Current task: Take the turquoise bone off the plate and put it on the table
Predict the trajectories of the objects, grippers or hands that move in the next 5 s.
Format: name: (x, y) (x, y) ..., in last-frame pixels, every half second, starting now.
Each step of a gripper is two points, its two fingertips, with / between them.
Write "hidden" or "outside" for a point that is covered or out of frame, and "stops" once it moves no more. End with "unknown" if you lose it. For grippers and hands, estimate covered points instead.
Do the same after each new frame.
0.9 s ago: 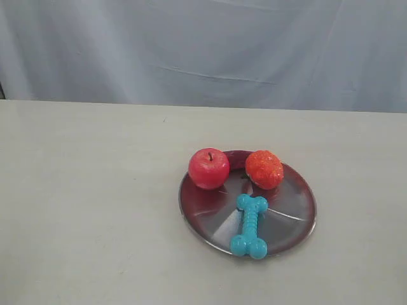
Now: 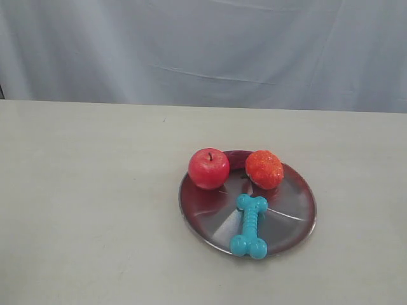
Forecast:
turquoise toy bone: (251, 226) (251, 226) (251, 226) (251, 226) (251, 226) (251, 226) (251, 225) (251, 217) (285, 121) (365, 46) (363, 117)
red apple: (209, 168) (209, 168) (209, 168) (209, 168) (209, 168) (209, 168) (208, 169) (202, 174) (201, 172) stops
bumpy orange toy fruit: (264, 170) (264, 170) (264, 170) (264, 170) (264, 170) (264, 170) (262, 170) (251, 169) stops
dark purple toy vegetable: (237, 160) (237, 160) (237, 160) (237, 160) (237, 160) (237, 160) (235, 160) (225, 160) stops
robot's right gripper: outside outside outside (326, 107)/(326, 107) (234, 184)/(263, 183) (240, 215)/(269, 215) (239, 224)/(266, 224) (242, 213)/(260, 213) (266, 104)/(287, 105) (366, 29)/(393, 27) (398, 117)/outside

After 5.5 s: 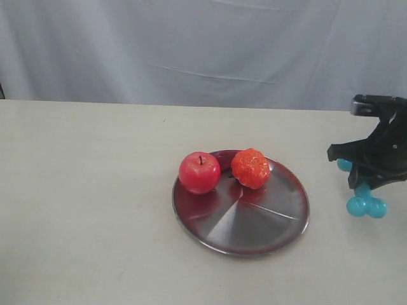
turquoise toy bone: (361, 187) (346, 206) (342, 210) stops
robot's right gripper: (351, 182)/(370, 184) (336, 205)/(353, 206) (339, 190)/(359, 192) outside outside outside outside outside outside outside outside

